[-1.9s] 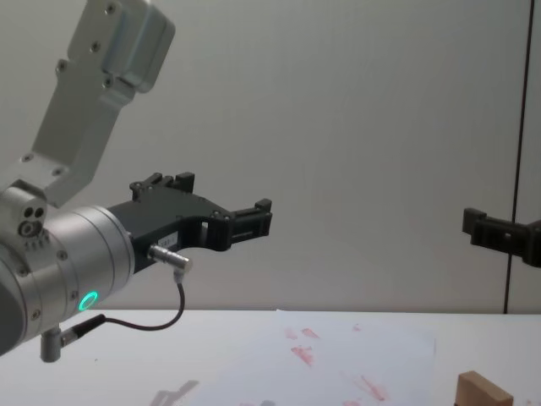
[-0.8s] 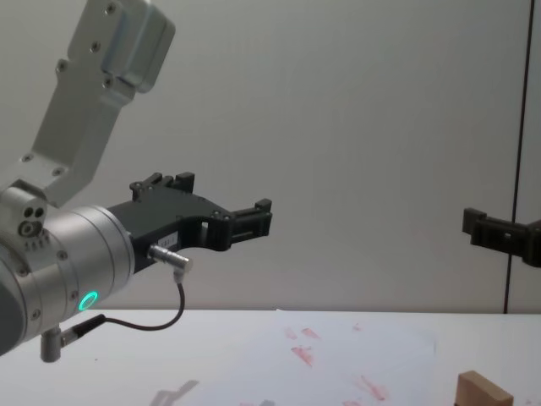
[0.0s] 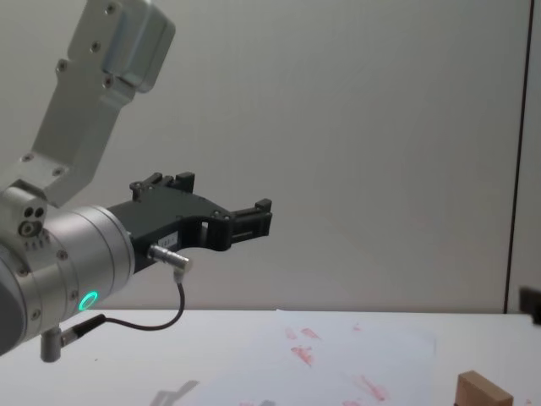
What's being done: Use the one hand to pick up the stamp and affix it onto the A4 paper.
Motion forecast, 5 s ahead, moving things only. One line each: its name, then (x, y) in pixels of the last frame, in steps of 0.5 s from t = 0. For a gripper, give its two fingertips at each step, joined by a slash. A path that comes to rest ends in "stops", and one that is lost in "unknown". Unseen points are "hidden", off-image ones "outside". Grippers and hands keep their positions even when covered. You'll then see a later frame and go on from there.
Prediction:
wooden stamp: (483, 399) (483, 399) (483, 399) (483, 399) (483, 399) (483, 399) (482, 399) (483, 390) (469, 333) (420, 283) (377, 307)
robot's right gripper: (523, 306)/outside (529, 374)/outside (492, 399)/outside outside/(523, 381) outside/(511, 387) outside/(495, 393) outside/(480, 400) (464, 404)/(479, 399) (449, 338)/(463, 332) (402, 290)/(416, 285) (361, 314)/(375, 309)

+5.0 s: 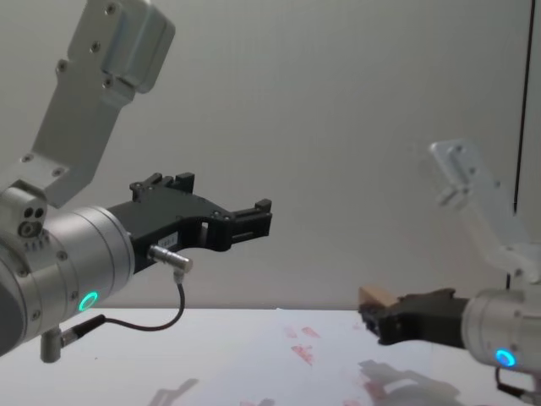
wooden stamp: (377, 307) (381, 327) (384, 347) (385, 358) (383, 355) (412, 297) (440, 239) (509, 293) (538, 348) (526, 367) (512, 383)
robot's right gripper: (361, 314)/(375, 309) (356, 346)/(369, 340) (370, 364)/(384, 359) (375, 374)/(389, 369) (370, 362)/(384, 357) (353, 265)/(367, 263) (426, 247)/(441, 247) (487, 302)/(503, 300) (521, 360)/(537, 356) (513, 387)/(528, 381) (490, 389)/(505, 383)

